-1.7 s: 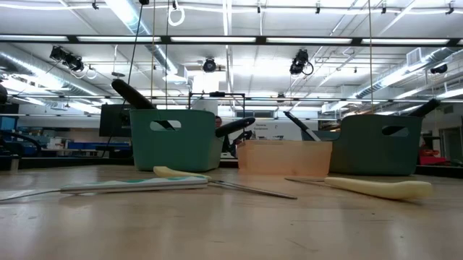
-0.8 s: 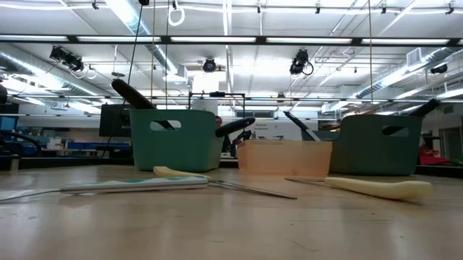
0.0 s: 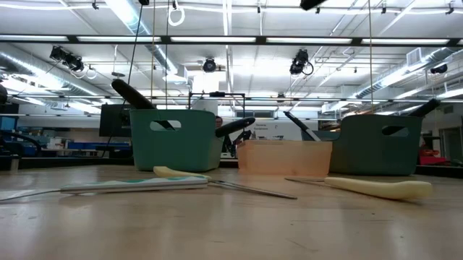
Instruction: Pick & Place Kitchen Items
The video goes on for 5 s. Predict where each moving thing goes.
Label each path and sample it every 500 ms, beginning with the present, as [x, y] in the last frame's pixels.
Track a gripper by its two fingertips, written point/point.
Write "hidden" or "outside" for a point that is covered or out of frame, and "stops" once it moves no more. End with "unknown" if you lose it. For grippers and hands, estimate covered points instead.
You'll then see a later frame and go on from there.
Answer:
robot's right gripper: [307, 7]/[305, 9] [331, 30]/[318, 35] [346, 45]/[312, 49] [365, 57]/[322, 57] [383, 102]/[339, 98] [373, 82]/[329, 80] [364, 65]/[321, 64] [355, 55]/[313, 56] [351, 95]/[307, 92] [390, 134]/[341, 131] [402, 161]/[351, 158]

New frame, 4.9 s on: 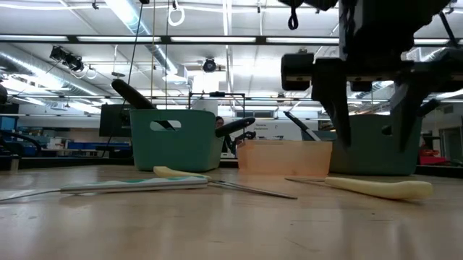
knife with cream handle: [367, 188] [367, 188] [367, 188] [371, 188] [378, 188] [381, 189] [379, 189] [379, 190] [381, 190] [382, 190] [358, 156]
robot's right gripper: [401, 149]/[350, 146] [397, 175]/[345, 172] [395, 187]/[344, 184] [390, 190]/[340, 186] [386, 190]/[353, 188] [382, 190]/[355, 188] [378, 190]/[358, 188] [382, 189]/[362, 188] [383, 189]/[368, 188] [383, 189]/[368, 188] [365, 166]/[351, 165]

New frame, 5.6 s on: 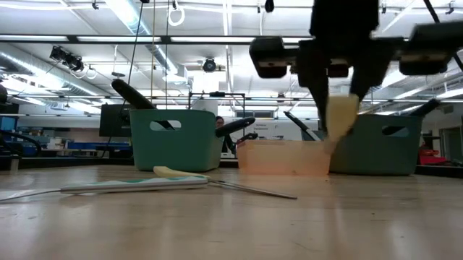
knife with cream handle: [339, 126] [297, 66] [289, 37] [291, 20] [302, 2] [318, 6] hidden hidden [319, 7] [320, 8] [309, 12]
robot's right gripper: [344, 132]/[330, 132] [303, 65]/[293, 66] [285, 31]/[279, 32] [276, 3]/[273, 6] outside outside outside outside outside outside outside

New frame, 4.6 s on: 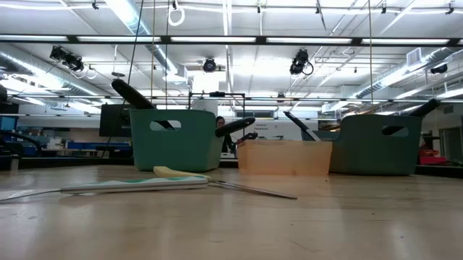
knife with cream handle: [320, 9] [306, 13] [296, 29] [297, 48] [293, 69] [289, 86] [286, 102] [285, 114] [284, 126] [284, 137] [283, 142]
robot's right gripper: outside outside [286, 16]/[287, 19] [285, 39]/[286, 41] [280, 59]/[282, 62] [274, 79]/[276, 81] [271, 95]/[273, 97] [270, 108]/[273, 109] [268, 120]/[270, 121] [269, 132]/[271, 134] [267, 137]/[269, 138]

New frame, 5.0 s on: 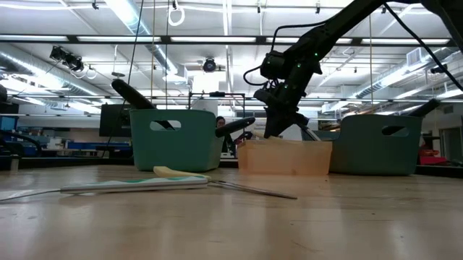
robot's right gripper: [267, 137]/[269, 138] [266, 136]/[270, 138] [266, 136]/[270, 138] [265, 136]/[271, 138] [263, 135]/[271, 139] [263, 135]/[271, 138] [265, 136]/[267, 137] [266, 136]/[266, 136] [266, 105]/[266, 105] [268, 64]/[268, 64] [265, 34]/[265, 34]

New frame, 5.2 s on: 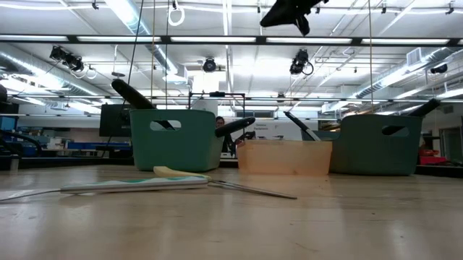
robot's left gripper: outside outside outside outside outside outside outside outside outside outside [204, 9]/outside
robot's right gripper: [262, 26]/[262, 26] outside outside outside outside outside outside outside outside outside outside

